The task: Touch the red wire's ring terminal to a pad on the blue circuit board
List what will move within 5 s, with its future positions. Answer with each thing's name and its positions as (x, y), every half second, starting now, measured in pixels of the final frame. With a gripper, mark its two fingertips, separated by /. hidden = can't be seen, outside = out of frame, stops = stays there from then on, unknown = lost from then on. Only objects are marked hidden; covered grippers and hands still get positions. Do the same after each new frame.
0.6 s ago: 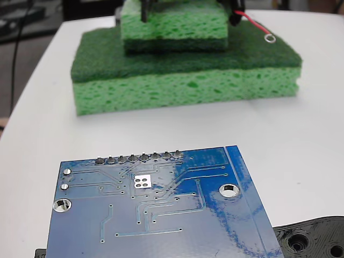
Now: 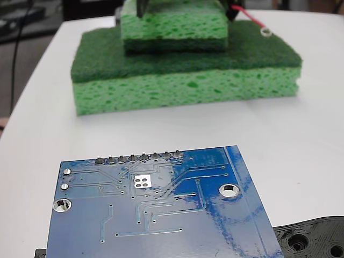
red wire with ring terminal: (254, 20) (183, 37) (112, 53) (111, 90) (135, 131) (139, 147) (138, 122) hidden hidden (262, 25) (261, 25)
black robot gripper: (140, 17)/(231, 20) (76, 24)/(175, 29) (13, 31)/(119, 38) (4, 61)/(118, 68) (13, 95)/(136, 101) (16, 109)/(140, 114) (8, 88)/(137, 92) outside outside (147, 23)/(237, 25) (146, 22)/(236, 25)

